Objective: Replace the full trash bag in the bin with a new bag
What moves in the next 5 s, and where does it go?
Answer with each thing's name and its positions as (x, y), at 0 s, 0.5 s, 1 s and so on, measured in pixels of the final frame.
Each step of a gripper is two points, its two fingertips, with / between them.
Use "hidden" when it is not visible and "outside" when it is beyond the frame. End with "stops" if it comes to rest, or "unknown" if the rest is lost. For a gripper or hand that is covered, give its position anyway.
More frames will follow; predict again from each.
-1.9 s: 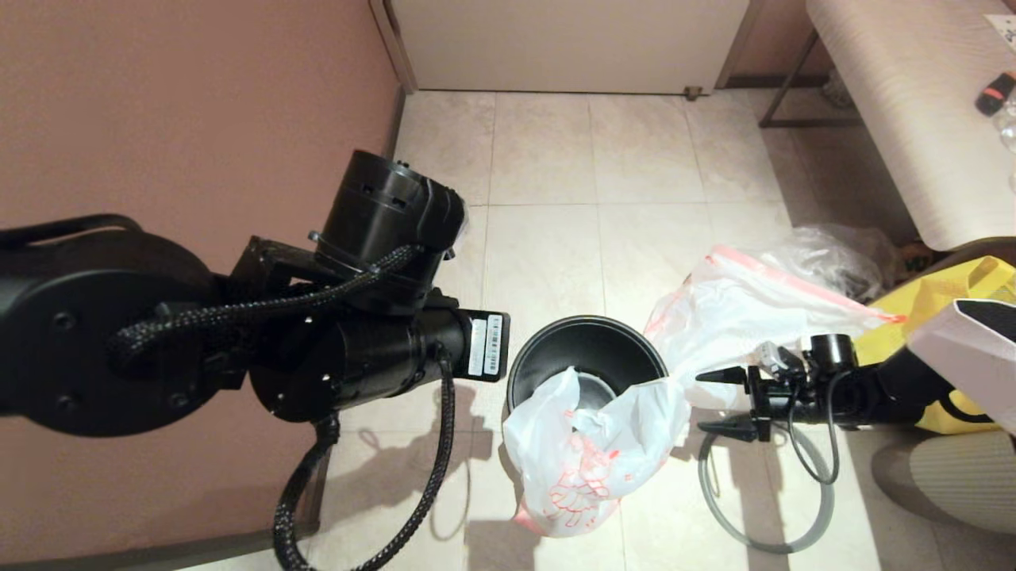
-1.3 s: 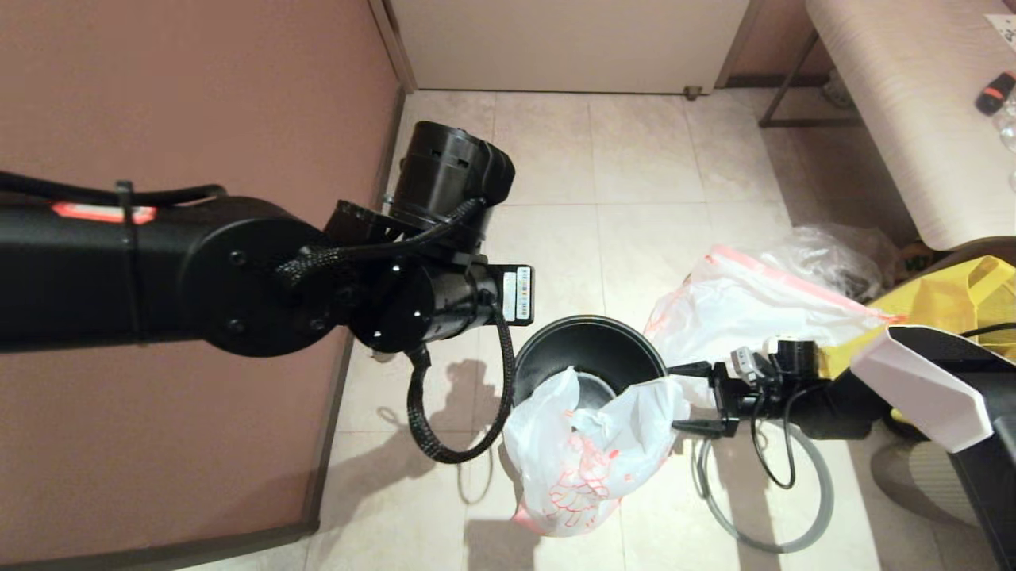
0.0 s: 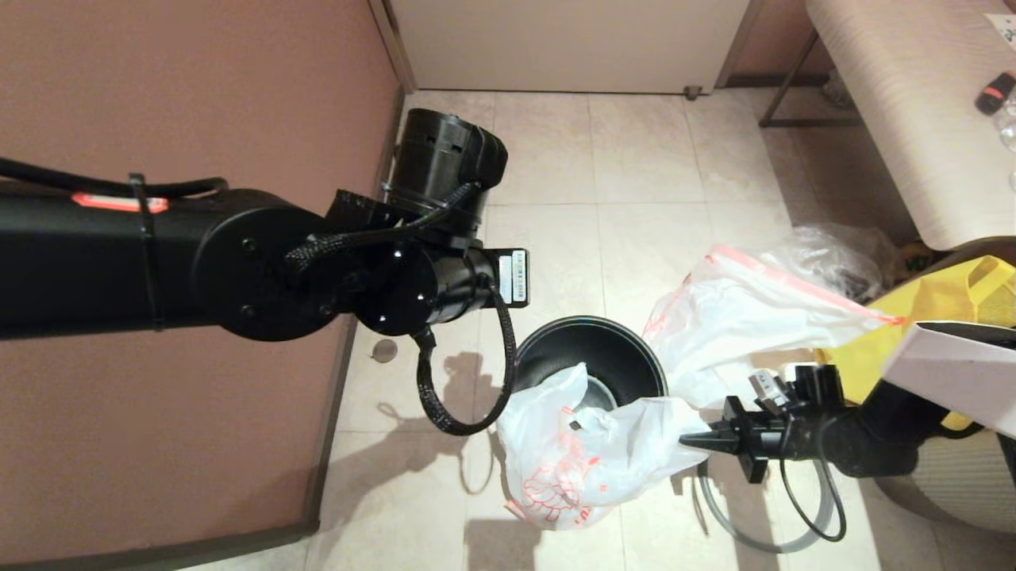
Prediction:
white plastic bag with red print: (591, 447) (616, 428) (638, 411) (634, 410) (630, 408) (627, 410) (625, 421) (623, 433) (622, 441) stops
robot's left gripper: (492, 274)/(493, 274) (476, 260)/(477, 260) (468, 302)/(470, 301) (482, 296)/(483, 296) (506, 295)/(508, 295) (505, 259)/(507, 259) (490, 240)/(491, 240) (471, 217)/(473, 216) (456, 194)/(458, 193) (458, 197)/(460, 197) (475, 272)/(476, 272)
robot's right gripper: (678, 436)/(678, 434) (692, 398)/(692, 397) (663, 331)/(662, 331) (644, 363)/(644, 363) (620, 326)/(621, 325) (608, 274)/(609, 275) (598, 277)/(600, 277) (587, 341)/(588, 341) (569, 378)/(570, 377) (568, 365)/(569, 365) (564, 347)/(586, 346)

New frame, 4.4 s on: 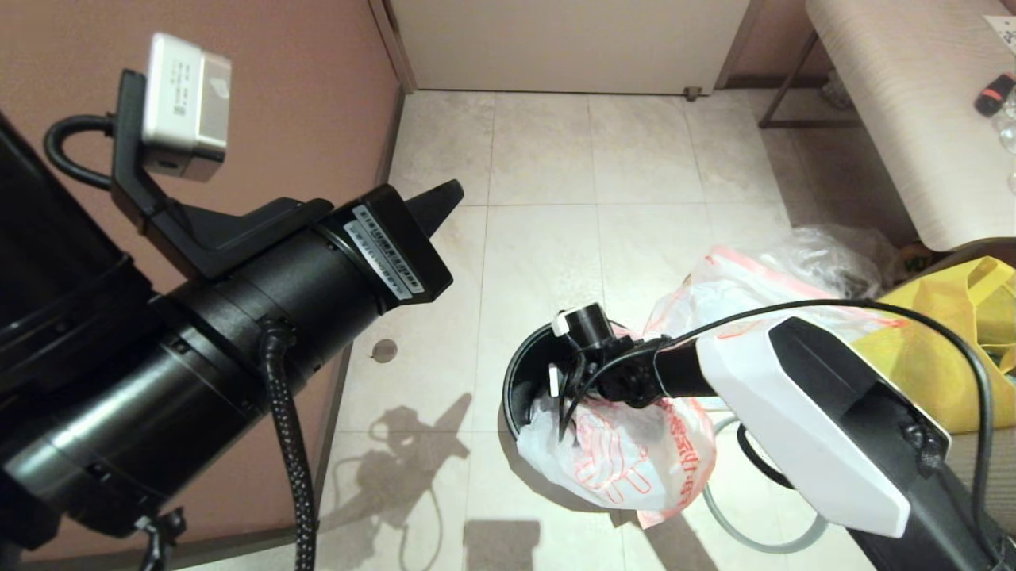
robot's left gripper: (455, 190)/(457, 190) (475, 262)/(477, 262) (493, 300)/(494, 300) (501, 320)/(502, 321) (491, 309)/(493, 309) (490, 310)/(492, 310) (485, 302)/(487, 302) (479, 294)/(481, 295) (476, 292)/(478, 292) (471, 285)/(473, 285) (469, 285)/(471, 285)
robot's right gripper: (568, 372)/(569, 372) (569, 348)/(584, 348) (566, 346)/(609, 342) (594, 345)/(640, 346) (666, 332)/(667, 332) (668, 317)/(701, 319) (651, 304)/(698, 303) (630, 323)/(683, 321) (627, 345)/(684, 342) (610, 357)/(668, 351) (635, 342)/(691, 338)

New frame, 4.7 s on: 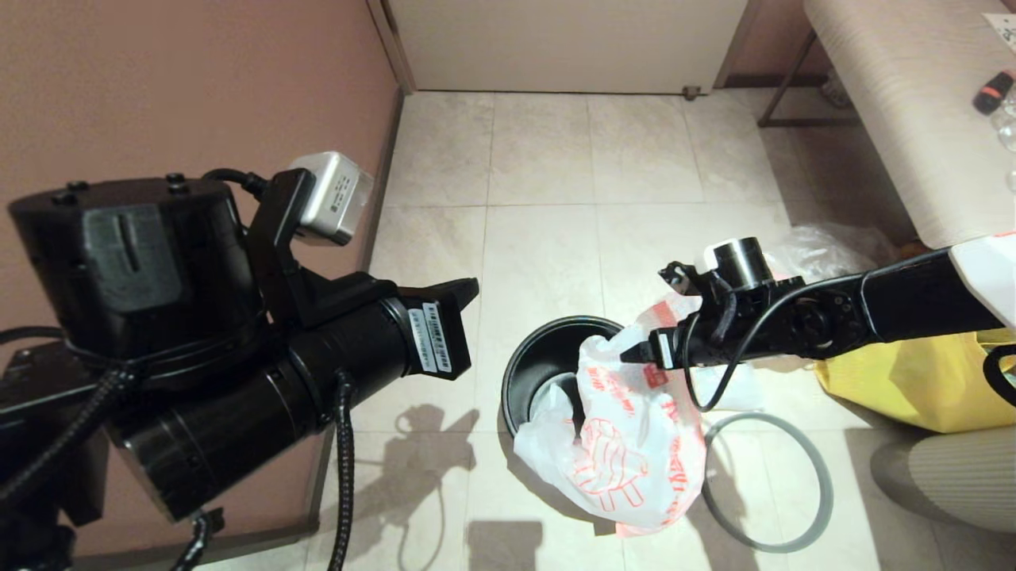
black trash bin: (583, 401) (583, 401) (583, 401) (584, 400) (593, 394) (600, 389) (578, 400) (582, 398) (591, 394) (583, 397) (578, 400)
robot's right gripper: (620, 355)/(676, 349) (640, 330)/(696, 327) (627, 322)/(682, 318) (620, 343)/(674, 337) (603, 356)/(653, 349) (622, 345)/(672, 338) (624, 341)/(675, 335) (604, 356)/(655, 349) (599, 362)/(648, 354) (618, 357)/(644, 353) (639, 353)/(640, 353)

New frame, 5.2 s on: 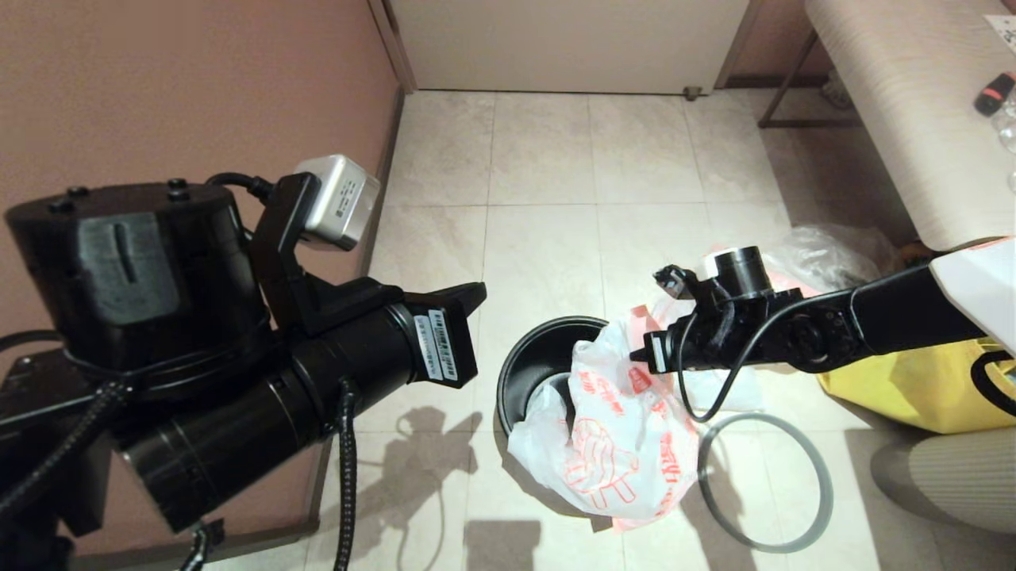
white plastic bag with red print: (610, 425) (603, 398) (604, 371) (615, 350) (620, 343) (617, 358) (616, 364) (616, 365) (618, 365) (620, 360) (613, 354)
robot's left gripper: (478, 289)/(480, 289) (469, 280)/(471, 280) (453, 263)/(455, 263) (445, 259)/(447, 259) (472, 365)/(473, 366) (526, 413)/(527, 413) (569, 457)/(570, 458) (565, 465)/(566, 466) (599, 474)/(600, 475) (603, 432)/(604, 433) (582, 397)/(582, 398)
robot's right gripper: (632, 354)/(633, 354) (585, 299)/(586, 299) (602, 209)/(603, 210) (632, 156)/(633, 157) (635, 139)/(636, 140) (610, 190)/(611, 191) stops

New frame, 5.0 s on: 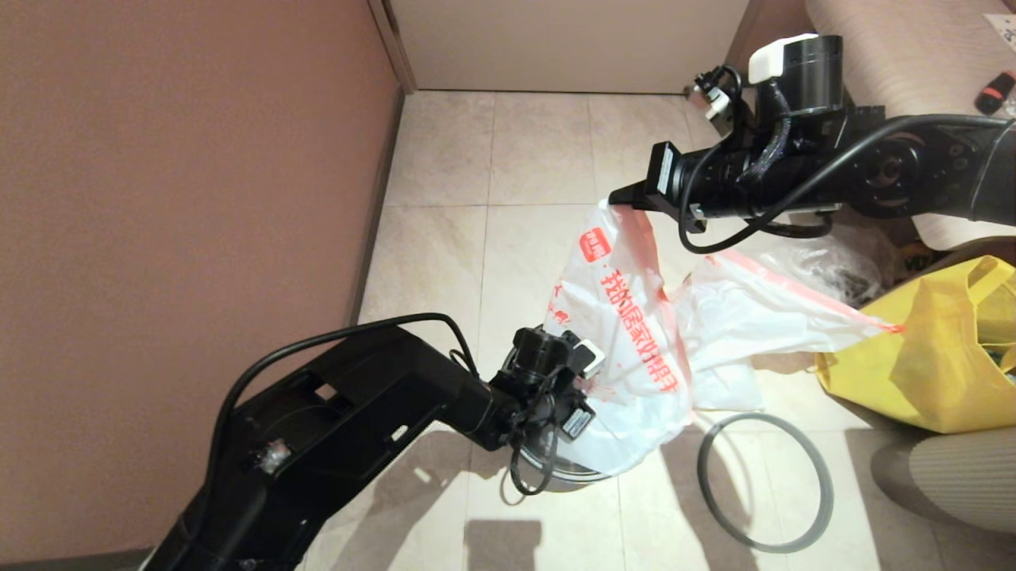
white plastic bag with red print: (613, 354) (612, 357) (611, 363) (608, 386) (605, 409) (591, 412) (591, 400) (592, 385) stops
robot's left gripper: (582, 397)/(582, 398) (582, 410)/(583, 410) (546, 402)/(547, 403) (495, 305)/(496, 306) (476, 253)/(477, 254) (458, 231)/(460, 232) (458, 244)/(459, 244) (466, 275)/(467, 275) (455, 269)/(482, 274) (450, 288)/(510, 294) (457, 297)/(526, 304)
robot's right gripper: (611, 195)/(612, 196) (607, 216)/(608, 216) (600, 231)/(601, 232) (589, 290)/(590, 291) (532, 385)/(534, 385) (448, 416)/(479, 408) (520, 407)/(587, 398) (695, 407)/(730, 410) (777, 442)/(779, 442) (774, 440)/(776, 441) (768, 441)/(770, 442)

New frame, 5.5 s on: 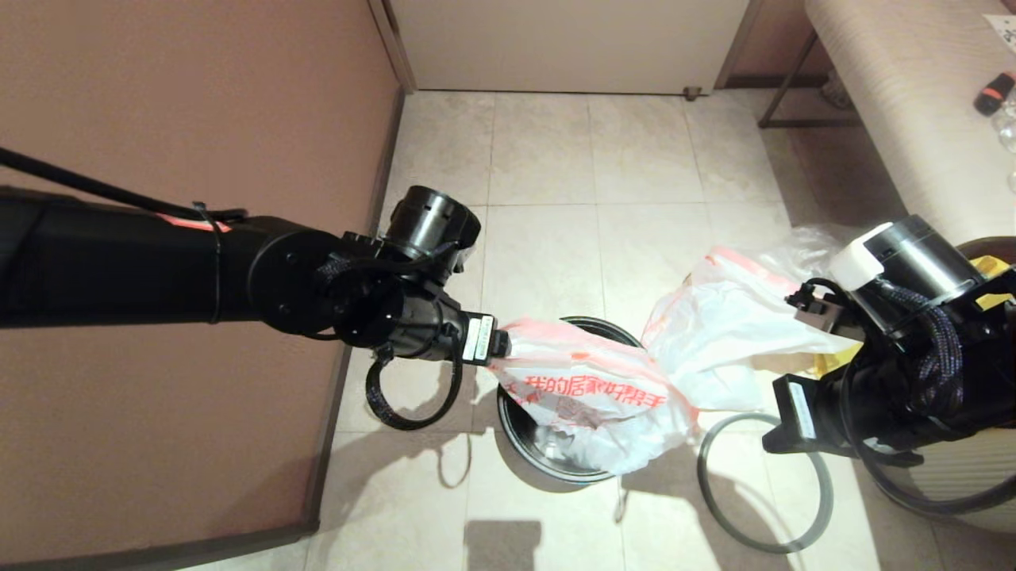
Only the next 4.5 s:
white plastic bag with red print: (597, 395) (600, 398) (592, 398) (583, 398) (573, 401) stops
robot's left gripper: (431, 335)/(505, 349) (440, 347)/(510, 360) (452, 359)/(471, 363) (428, 384)/(429, 384) (408, 416)/(409, 417) (409, 417)/(410, 418) stops
robot's right gripper: (766, 440)/(767, 440) (760, 450)/(762, 450) (725, 430)/(727, 430) (696, 425)/(698, 426) (731, 445)/(733, 445) (659, 393)/(707, 406) (646, 392)/(715, 415) (647, 384)/(721, 410) (646, 374)/(722, 401) (654, 392)/(734, 417)

